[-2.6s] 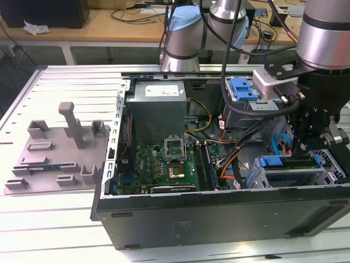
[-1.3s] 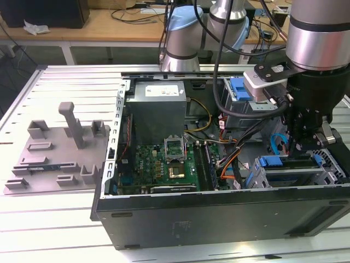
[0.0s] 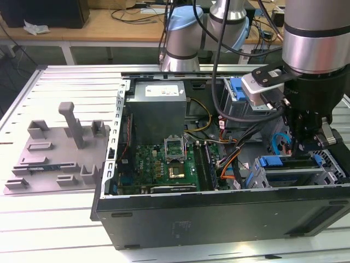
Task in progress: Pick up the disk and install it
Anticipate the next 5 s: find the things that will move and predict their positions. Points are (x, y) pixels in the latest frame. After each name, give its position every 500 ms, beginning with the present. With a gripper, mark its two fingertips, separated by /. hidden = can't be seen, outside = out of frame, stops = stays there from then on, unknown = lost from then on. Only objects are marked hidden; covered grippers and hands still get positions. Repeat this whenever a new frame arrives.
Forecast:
gripper: (298, 149)/(300, 152) (294, 149)/(295, 152) (295, 148)/(297, 151) (295, 148)/(297, 151) (293, 144)/(295, 147) (293, 145)/(295, 147) (292, 143)/(294, 145) (292, 139)/(300, 149) (294, 139)/(302, 149) (290, 138)/(298, 148) (288, 137)/(297, 149)

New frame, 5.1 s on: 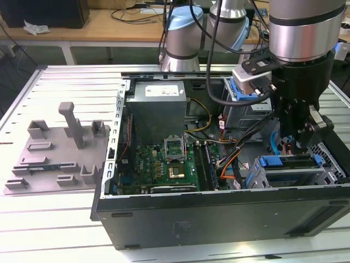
gripper: (287, 136)/(298, 150) (286, 132)/(298, 146) (288, 128)/(299, 142) (291, 127)/(304, 140) (299, 127)/(314, 140) (306, 130)/(323, 142) (308, 130)/(324, 142) (304, 132)/(320, 144) (290, 131)/(306, 143) (285, 128)/(300, 139) (287, 126)/(303, 138)

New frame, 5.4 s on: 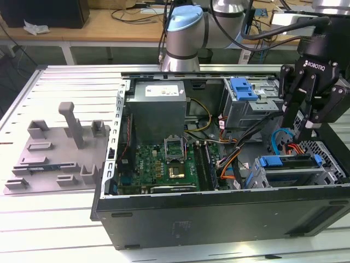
gripper: (287, 126)/(302, 137) (288, 123)/(302, 134) (291, 122)/(303, 132) (296, 123)/(305, 130) (296, 123)/(303, 130) (296, 124)/(302, 131) (299, 127)/(307, 134) (300, 130)/(307, 136) (300, 131)/(307, 137) (298, 132)/(305, 139) (297, 133)/(304, 140)

